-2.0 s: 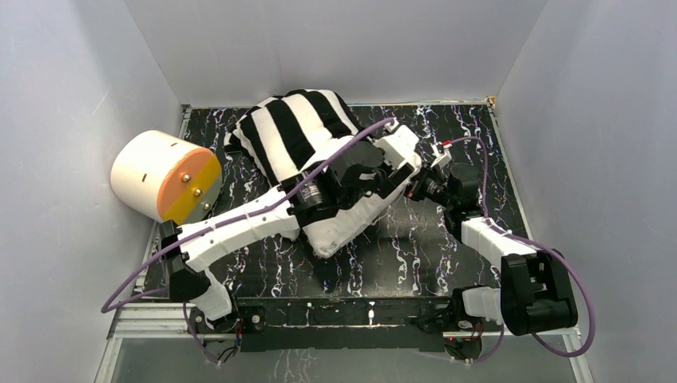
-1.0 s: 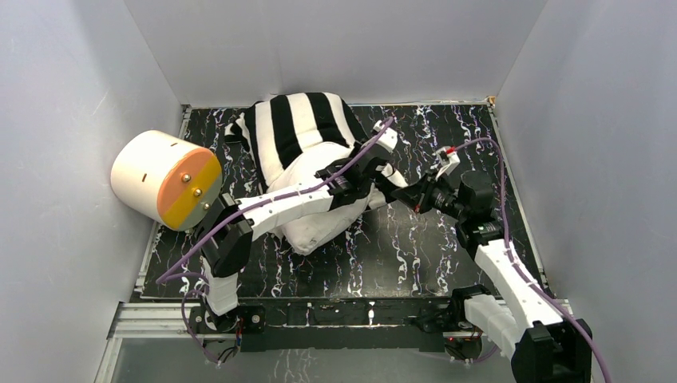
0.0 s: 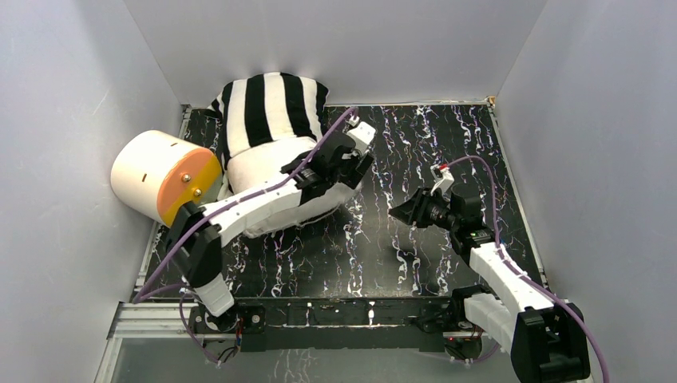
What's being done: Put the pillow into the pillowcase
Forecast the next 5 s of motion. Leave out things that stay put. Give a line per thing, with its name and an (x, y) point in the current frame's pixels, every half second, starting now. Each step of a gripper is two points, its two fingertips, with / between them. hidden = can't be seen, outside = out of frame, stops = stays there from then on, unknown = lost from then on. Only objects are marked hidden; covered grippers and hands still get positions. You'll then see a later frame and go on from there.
white pillow: (284, 162) (284, 165) (284, 166) (284, 168) (289, 170) (295, 172) (291, 172) (293, 173) (317, 182) (323, 182) (323, 182)
black and white striped pillowcase: (272, 117) (274, 120) (276, 122) (277, 122) (284, 125) (293, 127) (291, 128) (294, 129) (337, 143) (348, 144) (348, 144)
robot's left gripper: (335, 155)/(356, 169) (305, 156)/(333, 176) (266, 169)/(290, 170) (273, 176)/(287, 177) (284, 183)/(293, 184) (305, 184)/(313, 185) (284, 186)/(294, 186) (287, 184)/(296, 184) (308, 190)/(313, 191) stops
robot's right gripper: (390, 210)/(397, 211) (387, 194)/(398, 194) (353, 149)/(363, 144) (331, 169)/(336, 162) (354, 195)/(354, 195) (372, 233)/(376, 231) (353, 190)/(368, 182) (351, 197)/(351, 197) (368, 239)/(368, 239) (364, 198)/(375, 191) (337, 174)/(347, 163)

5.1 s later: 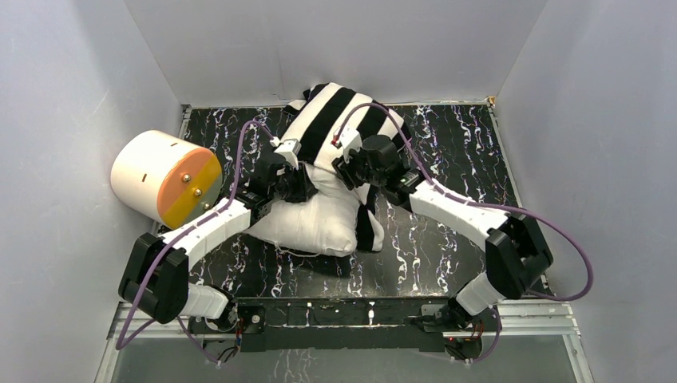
white pillow: (323, 182) (324, 178) (326, 178) (324, 181) (323, 183) (323, 178) (324, 173) (324, 169) (323, 169) (324, 167) (330, 167)
black and white striped pillowcase: (348, 144) (347, 143) (350, 142) (350, 142) (350, 141) (349, 139) (349, 135) (348, 132) (347, 132) (350, 133) (365, 137)
robot's left gripper: (310, 189)/(315, 189) (311, 184)/(314, 184) (312, 185)/(315, 184) (294, 171)/(314, 172) (311, 198)/(335, 214) (324, 199)/(326, 201) (321, 173)/(324, 174) (320, 178)/(323, 179) (320, 179)/(323, 180) (313, 173)/(315, 173) (311, 177)/(322, 177)
robot's right gripper: (337, 174)/(347, 163) (326, 169)/(326, 169) (322, 194)/(322, 194) (331, 188)/(331, 188) (345, 194)/(355, 185) (361, 210)/(370, 200) (352, 184)/(352, 184) (365, 189)/(373, 181) (361, 177)/(361, 177) (355, 176)/(355, 176) (347, 201)/(351, 196)

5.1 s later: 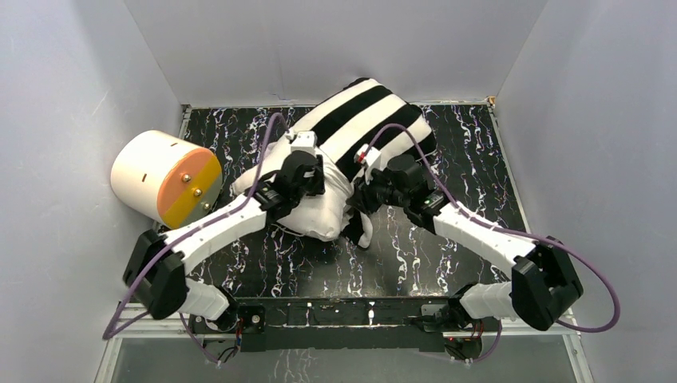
robot's left gripper: (310, 176)/(322, 177) (277, 171)/(301, 168) (289, 175)/(291, 174) (290, 173)/(293, 172) (291, 172)/(293, 172) (293, 163)/(295, 162) (294, 169)/(298, 168) (250, 170)/(270, 159) (256, 170)/(265, 165) (267, 163)/(269, 162) (273, 160)/(275, 159)
robot's right gripper: (347, 200)/(351, 195) (331, 149)/(339, 141) (318, 156)/(328, 145) (315, 151)/(315, 151) (308, 147)/(308, 147) (300, 152)/(300, 152) (310, 176)/(310, 176) (303, 146)/(312, 138) (290, 136)/(299, 122) (289, 129)/(289, 129) (277, 148)/(277, 148)

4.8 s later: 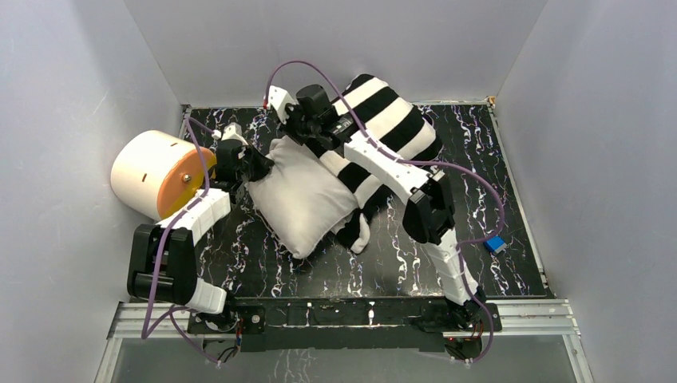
white pillow: (332, 170) (331, 169) (334, 170) (335, 170) (332, 170) (334, 170) (357, 173) (369, 182) (364, 176) stops
black and white striped pillowcase: (376, 140) (376, 137) (374, 138) (370, 140) (370, 140) (372, 139) (400, 126) (410, 147) (391, 137) stops
robot's left gripper: (272, 162)/(274, 161) (274, 161)/(276, 160) (266, 160)/(277, 155) (267, 166)/(286, 182) (288, 202)/(296, 232) (292, 201)/(297, 230) (304, 189)/(307, 200) (310, 171)/(313, 171) (301, 193)/(303, 191) (282, 204)/(299, 190) (286, 219)/(302, 204)
robot's right gripper: (283, 133)/(283, 133) (279, 156)/(279, 156) (291, 181)/(301, 172) (349, 199)/(368, 188) (358, 229)/(379, 227) (359, 228)/(359, 228) (351, 178)/(351, 178) (317, 129)/(317, 129) (356, 167)/(372, 157) (381, 202)/(401, 190) (379, 200)/(382, 198)

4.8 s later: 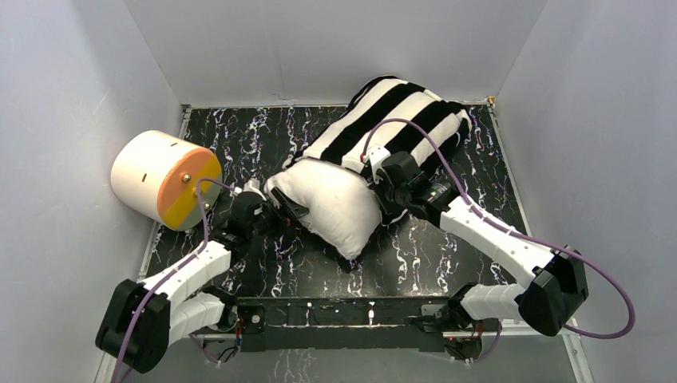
white pillow: (360, 178) (361, 176) (368, 178) (375, 181) (378, 180) (375, 171) (374, 165) (361, 184) (351, 196) stops
black and white striped pillowcase: (390, 137) (393, 140) (407, 150) (421, 160) (425, 162) (409, 149) (400, 141) (391, 167) (382, 180) stops
robot's left gripper: (292, 225)/(308, 209) (315, 207)/(317, 205) (317, 203)/(321, 198) (310, 208)/(322, 193) (319, 192)/(321, 190) (325, 187)/(326, 186) (316, 183)/(317, 182) (281, 190)/(289, 183) (266, 201)/(283, 192) (272, 244)/(292, 231) (308, 206)/(309, 204)
robot's right gripper: (380, 199)/(380, 199) (355, 209)/(355, 209) (364, 235)/(367, 230) (340, 162)/(361, 145) (330, 152)/(330, 152) (291, 186)/(291, 186) (279, 182)/(279, 182) (275, 179)/(281, 174) (329, 188)/(345, 178) (315, 240)/(333, 224) (286, 215)/(286, 215)

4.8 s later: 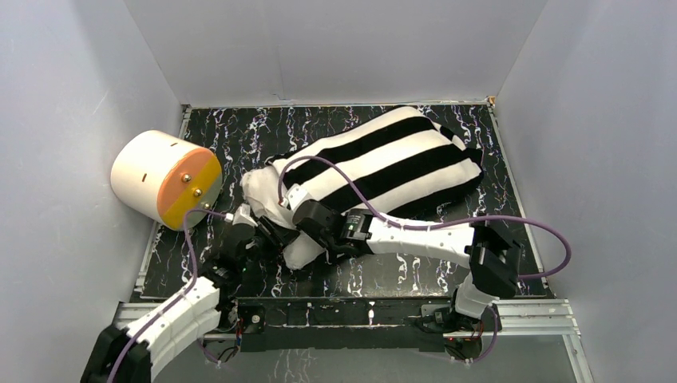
white pillow: (347, 198) (357, 183) (378, 210) (368, 217) (365, 219) (359, 207) (345, 169) (328, 145) (320, 147) (316, 141) (343, 140)
black and white striped pillowcase: (380, 177) (379, 184) (393, 214) (395, 221) (391, 223) (382, 213) (364, 183) (345, 160) (340, 156) (342, 151) (375, 144)
small blue block: hidden (496, 243) (511, 275) hidden (514, 284) hidden hidden (516, 284) hidden hidden (516, 284)
robot's left gripper: (290, 240)/(298, 233) (304, 205)/(306, 203) (298, 209)/(303, 203) (273, 171)/(287, 158) (297, 188)/(312, 177) (301, 153)/(302, 152) (321, 44)/(322, 44) (274, 92)/(276, 91) (241, 123)/(247, 120) (230, 128)/(251, 121) (276, 139)/(281, 135)
robot's right gripper: (320, 226)/(320, 226) (275, 227)/(275, 227) (268, 247)/(268, 247) (285, 237)/(286, 233) (296, 242)/(307, 225) (367, 246)/(386, 236) (347, 180)/(365, 175) (361, 175)/(384, 174) (371, 194)/(398, 194) (397, 174)/(397, 174) (421, 146)/(433, 147)

